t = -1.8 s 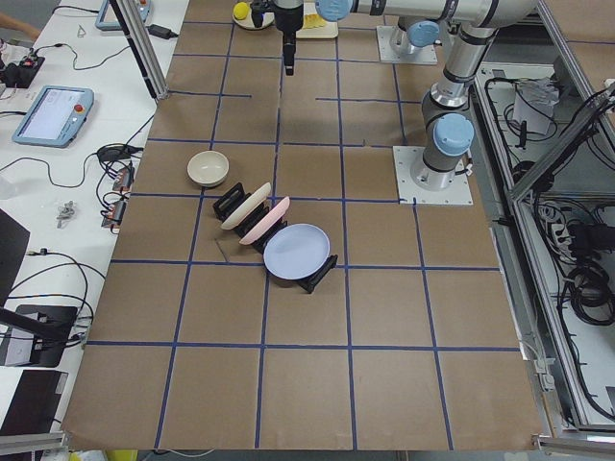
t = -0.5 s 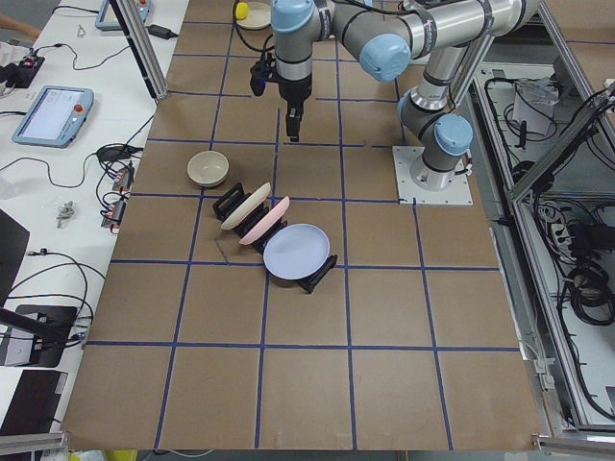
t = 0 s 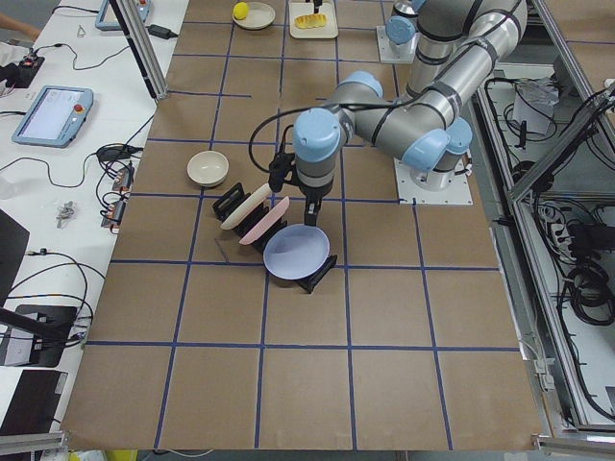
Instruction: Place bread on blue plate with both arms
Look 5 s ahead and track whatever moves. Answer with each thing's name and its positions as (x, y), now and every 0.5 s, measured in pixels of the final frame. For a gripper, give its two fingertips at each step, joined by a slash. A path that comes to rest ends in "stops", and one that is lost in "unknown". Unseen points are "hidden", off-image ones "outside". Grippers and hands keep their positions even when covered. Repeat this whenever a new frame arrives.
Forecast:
blue plate: (297, 252) (297, 252) (297, 252) (297, 252) (297, 252) (297, 251) (301, 248) (304, 245) (320, 221) (326, 177) (312, 127)
robot's left gripper: (313, 220)/(318, 189) (304, 265)/(312, 233) (292, 282)/(301, 251) (281, 282)/(291, 255) (281, 278)/(288, 260) (280, 275)/(283, 269) (278, 272)/(278, 271) (282, 268)/(282, 267) (299, 248)/(299, 247) (306, 204)/(306, 203) (283, 137)/(284, 136)
robot's right gripper: (317, 13)/(309, 3) (313, 20)/(305, 9) (311, 24)/(304, 14) (309, 21)/(307, 18) (307, 10)/(306, 9) outside outside outside outside stops

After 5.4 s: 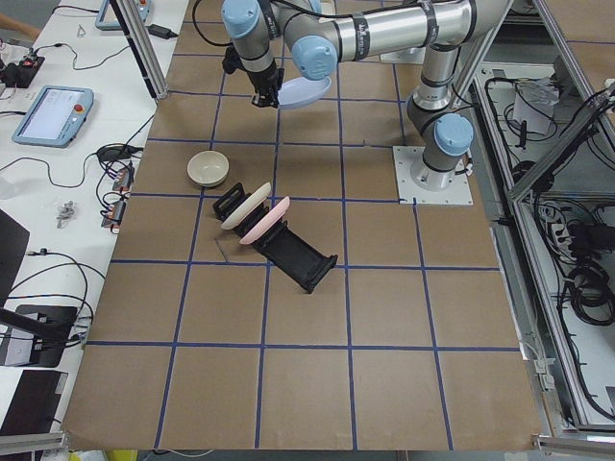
blue plate: (303, 91) (295, 88) (287, 85) (279, 82) (279, 88) (279, 94) stops
yellow bread: hidden hidden hidden hidden hidden hidden hidden (281, 81) (278, 86) (275, 94) (275, 94)
robot's left gripper: (276, 107)/(276, 107) (265, 86)/(265, 85) (259, 83)/(260, 82) (260, 92)/(261, 91) (248, 97)/(256, 84) (252, 97)/(264, 77) (269, 85)/(278, 67) (278, 75)/(285, 55) stops
robot's right gripper: outside outside outside outside outside (313, 4)/(313, 3) (288, 41)/(287, 40) (278, 73)/(278, 72) (273, 86)/(273, 83) (272, 87)/(271, 76) (275, 58)/(271, 45)

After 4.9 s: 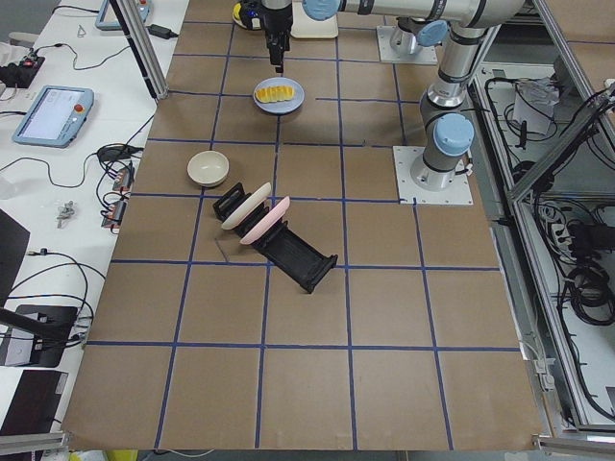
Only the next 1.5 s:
robot's right gripper: (274, 64)/(271, 51) (294, 18)/(290, 6) outside outside

